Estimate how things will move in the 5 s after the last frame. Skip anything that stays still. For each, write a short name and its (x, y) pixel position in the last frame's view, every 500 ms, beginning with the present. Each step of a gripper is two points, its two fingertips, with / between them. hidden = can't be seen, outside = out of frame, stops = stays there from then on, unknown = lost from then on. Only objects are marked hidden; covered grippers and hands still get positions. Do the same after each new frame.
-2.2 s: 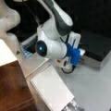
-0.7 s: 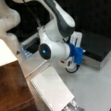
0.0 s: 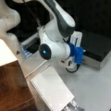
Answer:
black jewelry box lid with gray lining: (92, 43) (92, 41) (93, 38) (95, 35) (96, 32) (97, 30) (97, 28) (98, 27) (98, 25) (99, 23) (100, 22)
gripper: (80, 50)/(80, 49) (81, 46)/(81, 46) (84, 42)/(84, 41) (88, 37)/(88, 36) (90, 33)/(90, 32) (91, 26)/(91, 25) (90, 24)/(90, 23) (91, 22)/(91, 21) (92, 18)/(92, 17) (93, 14)/(93, 13) (94, 12)/(94, 11)

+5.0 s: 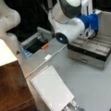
black jewelry box lid with gray lining: (100, 22) (101, 21) (101, 20) (102, 20) stops
gripper: (94, 12)/(94, 11) (96, 9)/(96, 8) (97, 12)/outside (98, 13)/outside (100, 12)/outside (99, 11)/outside (89, 12)/outside (80, 18)/(85, 2) (71, 26)/(78, 10) (62, 33)/(71, 20) (55, 41)/(66, 29)

